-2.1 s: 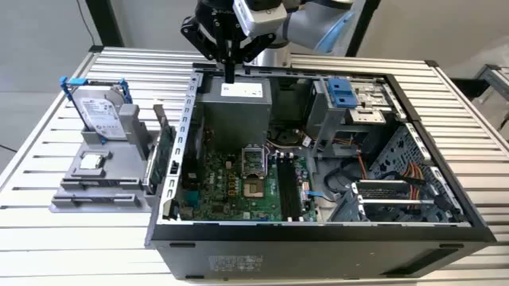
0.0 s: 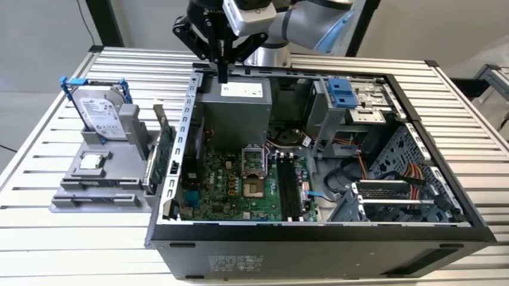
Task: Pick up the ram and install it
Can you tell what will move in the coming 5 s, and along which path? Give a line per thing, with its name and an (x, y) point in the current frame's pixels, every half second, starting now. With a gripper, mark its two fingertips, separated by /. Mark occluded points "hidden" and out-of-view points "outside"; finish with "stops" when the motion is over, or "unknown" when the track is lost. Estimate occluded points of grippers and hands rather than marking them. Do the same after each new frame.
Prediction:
gripper: (224, 80)/(224, 80) (219, 79)/(219, 79) (215, 79)/(215, 79) (211, 79)/(211, 79) (206, 79)/(206, 79) (202, 79)/(202, 79) (199, 79)/(199, 79) (195, 79)/(195, 79) (192, 79)/(192, 79) (189, 79)/(189, 79) (185, 78)/(185, 78)

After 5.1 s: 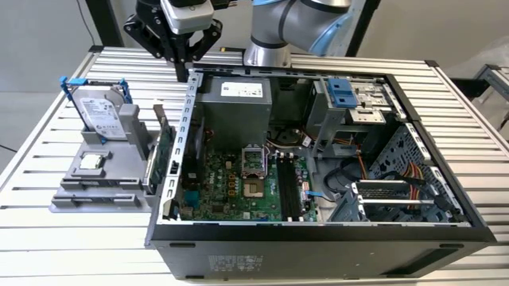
gripper: (184, 78)/(184, 78) (181, 78)/(181, 78) (177, 78)/(177, 78) (173, 78)/(173, 78) (169, 78)/(169, 78) (166, 78)/(166, 78) (162, 78)/(162, 78) (158, 78)/(158, 78) (155, 78)/(155, 78) (151, 77)/(151, 77) (148, 77)/(148, 77)

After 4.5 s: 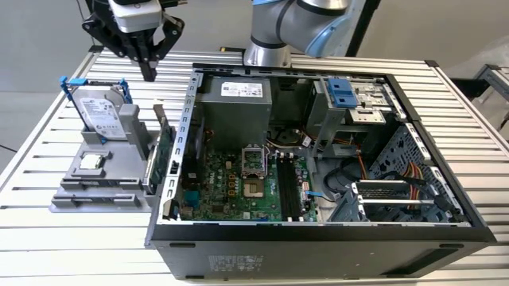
gripper: (151, 77)/(151, 77) (148, 77)/(148, 77) (144, 77)/(144, 77) (140, 77)/(140, 77) (137, 77)/(137, 77) (133, 77)/(133, 77) (129, 77)/(129, 77) (125, 77)/(125, 77) (122, 77)/(122, 77) (118, 77)/(118, 77) (114, 76)/(114, 76)

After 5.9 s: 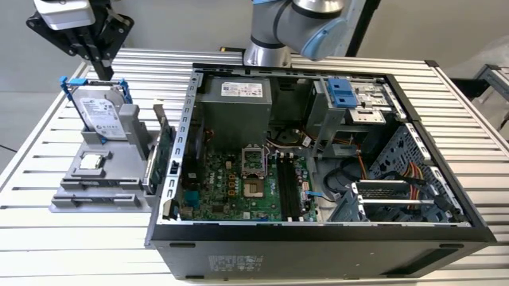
gripper: (107, 76)/(107, 76) (103, 76)/(103, 76) (98, 76)/(98, 76) (94, 76)/(94, 76) (90, 76)/(90, 76) (89, 76)/(89, 76) (88, 76)/(88, 76) (88, 77)/(88, 77) (87, 79)/(87, 79) stops

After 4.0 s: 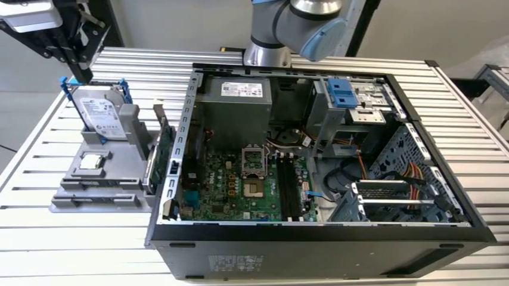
gripper: (87, 79)/(87, 79) (86, 80)/(86, 80) (85, 82)/(85, 82) (83, 83)/(83, 83) (82, 85)/(82, 85) (80, 88)/(80, 88) (77, 90)/(77, 90) (72, 93)/(72, 93) (69, 96)/(69, 96) (66, 99)/(66, 99) (63, 103)/(63, 103)

